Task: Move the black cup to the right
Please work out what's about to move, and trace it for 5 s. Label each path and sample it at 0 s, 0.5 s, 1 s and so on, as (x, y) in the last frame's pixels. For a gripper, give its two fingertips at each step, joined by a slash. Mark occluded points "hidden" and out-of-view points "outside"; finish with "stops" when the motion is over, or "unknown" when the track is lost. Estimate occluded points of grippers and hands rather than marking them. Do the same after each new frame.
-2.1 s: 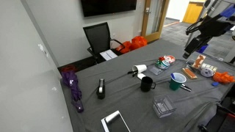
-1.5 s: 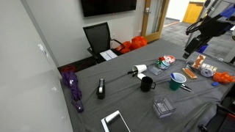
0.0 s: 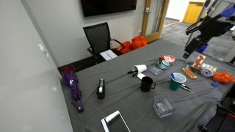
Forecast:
gripper: (195, 49)/(185, 56) (195, 49)/(185, 56) (195, 49)/(185, 56) (195, 49)/(185, 56) (195, 49)/(185, 56) (195, 49)/(185, 56) (195, 49)/(185, 56) (195, 49)/(185, 56) (195, 49)/(185, 56) (195, 48)/(185, 56) (184, 49)/(179, 57)

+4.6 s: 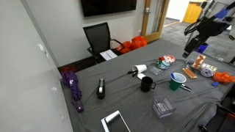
gripper: (194, 48)/(185, 56) (181, 50)/(177, 58) (175, 57)/(176, 65) (177, 56)/(179, 64) (173, 57)/(175, 65) (163, 66)/(165, 74) (158, 72)/(160, 80) (156, 76)/(157, 83) (153, 78)/(155, 86) stops

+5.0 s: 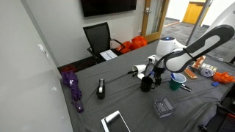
black mug: (147, 84) (147, 84) (147, 84) (147, 84) (148, 85) (150, 85) (156, 84) (165, 83) (181, 83) (188, 82) (194, 82)
gripper: (154, 78)/(156, 86) (154, 82)/(156, 90) (153, 85)/(154, 90) (153, 87)/(153, 89) (153, 88)/(153, 90) (156, 88)/(156, 90) (162, 87)/(163, 89) (170, 86)/(172, 88) (187, 85)/(189, 88) (196, 80)/(198, 82) (198, 82)/(200, 84)

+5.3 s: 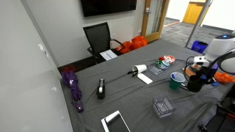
black mug: (195, 84) (198, 83) (200, 83) (203, 81) (205, 79) (204, 78) (201, 77) (197, 78) stops
gripper: (199, 83)/(202, 85) (201, 82)/(204, 84) (202, 82)/(204, 84) (206, 80)/(209, 82) (208, 81)/(210, 82) (208, 80)/(210, 81) (207, 78)/(208, 80) (200, 79)/(202, 81) (200, 80)/(202, 82) (199, 77)/(205, 83) (202, 75)/(211, 83)

